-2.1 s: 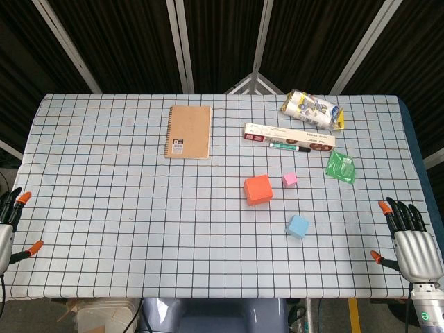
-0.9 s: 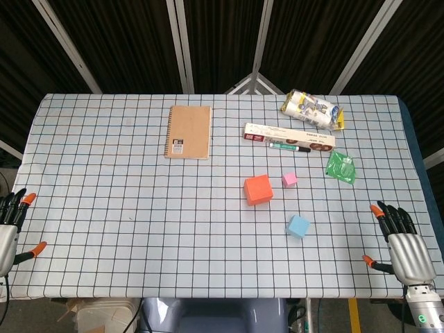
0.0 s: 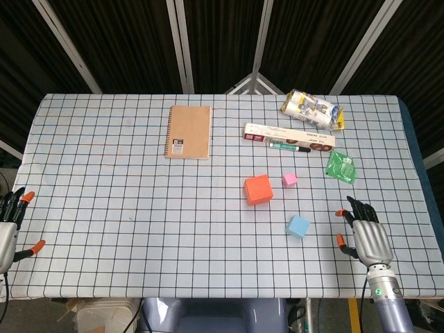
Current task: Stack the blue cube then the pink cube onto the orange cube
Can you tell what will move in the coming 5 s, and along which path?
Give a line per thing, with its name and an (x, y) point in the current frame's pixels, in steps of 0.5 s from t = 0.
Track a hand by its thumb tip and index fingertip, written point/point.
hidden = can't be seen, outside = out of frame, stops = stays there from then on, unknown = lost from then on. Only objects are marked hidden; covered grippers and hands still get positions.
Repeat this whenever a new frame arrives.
right robot hand: (338, 234)/(336, 214) (326, 251)/(330, 217) (303, 250)/(313, 208) (296, 242)/(305, 206) (296, 241)/(304, 209) (294, 241)/(302, 210) (295, 240)/(303, 213) (294, 239)/(300, 215) (293, 238)/(299, 216) (292, 237)/(298, 217) (295, 232)/(299, 213)

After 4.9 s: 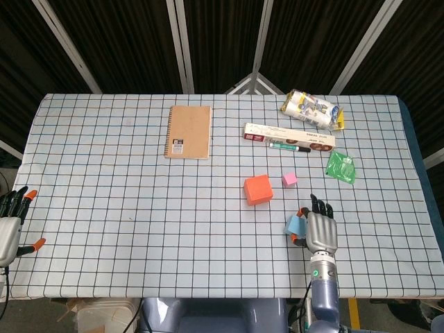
blue cube: (296, 226) (304, 210) (303, 196) (281, 192) (271, 184) (259, 183) (251, 182) (254, 182) (257, 183) stops
left robot hand: (45, 239)/(36, 191) (44, 239)/(35, 191) (47, 236)/(39, 188) (48, 231)/(38, 183) stops
right robot hand: (293, 235)/(298, 216) (303, 220)/(303, 200) (304, 206)/(298, 186) (286, 201)/(274, 184) (274, 193)/(264, 174) (261, 193)/(252, 173) (253, 191)/(245, 172) (256, 191)/(248, 172) (259, 192)/(251, 173) stops

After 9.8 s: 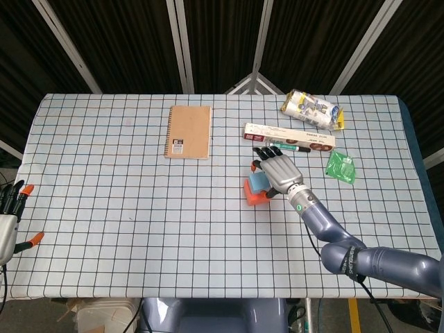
right robot hand: (262, 192)/(253, 171) (263, 191)/(253, 171) (266, 190)/(253, 170) (268, 191)/(253, 168) (269, 192)/(254, 167) (276, 192)/(263, 168) (289, 190)/(278, 166) (294, 189)/(284, 167) (292, 189)/(284, 170) (292, 189)/(285, 174) (291, 189)/(286, 176)

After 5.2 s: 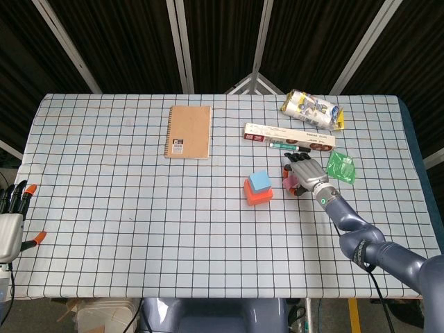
pink cube: (291, 182) (288, 181) (299, 173) (311, 164) (301, 167) (277, 176) (266, 175) (265, 176) (262, 178) stops
left robot hand: (46, 232)/(36, 185) (45, 232)/(35, 185) (44, 233)/(34, 185) (43, 234)/(33, 185) (42, 234)/(32, 185) (41, 234)/(30, 185) (41, 234)/(31, 185) (40, 234)/(28, 185) stops
right robot hand: (291, 189)/(286, 177) (289, 187)/(284, 176) (298, 179)/(293, 167) (310, 170)/(306, 158) (300, 173)/(296, 160) (275, 183)/(273, 170) (264, 181)/(261, 168) (262, 182)/(260, 170) (259, 183)/(257, 172) stops

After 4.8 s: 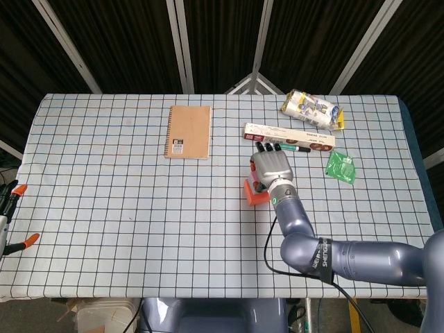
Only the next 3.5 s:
right robot hand: (255, 183)/(253, 171) (259, 183)/(256, 171) (259, 183)/(256, 171) (259, 183)/(256, 170) (259, 182)/(255, 163) (265, 185)/(258, 151) (290, 198)/(282, 154) (318, 212)/(309, 165)

